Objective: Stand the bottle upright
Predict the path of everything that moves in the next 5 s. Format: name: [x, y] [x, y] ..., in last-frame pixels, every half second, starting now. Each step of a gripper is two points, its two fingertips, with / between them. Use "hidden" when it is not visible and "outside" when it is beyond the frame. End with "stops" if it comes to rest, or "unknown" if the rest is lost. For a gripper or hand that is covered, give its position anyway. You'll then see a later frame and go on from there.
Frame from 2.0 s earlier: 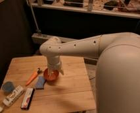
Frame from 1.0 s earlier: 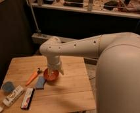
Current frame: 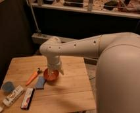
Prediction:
robot's right gripper: [49, 74]/[63, 73] [49, 74]/[63, 73] [49, 74]/[63, 73] [44, 75]/[58, 72] [33, 80]/[46, 72] [23, 91]/[33, 77] [20, 95]/[29, 79] [14, 97]/[18, 80] [4, 104]/outside [0, 110]/outside [2, 111]/outside

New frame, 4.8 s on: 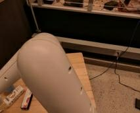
robot's right gripper: [2, 110]/outside [1, 112]/outside outside outside outside outside outside outside outside outside outside

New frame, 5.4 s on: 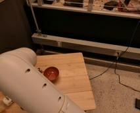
clear plastic bottle with white label: [12, 97] [11, 97] [10, 97] [10, 96] [10, 95] [10, 94] [10, 94] stops

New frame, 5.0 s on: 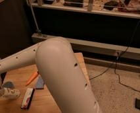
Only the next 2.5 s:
robot's right gripper: outside outside outside outside outside [0, 99]/outside

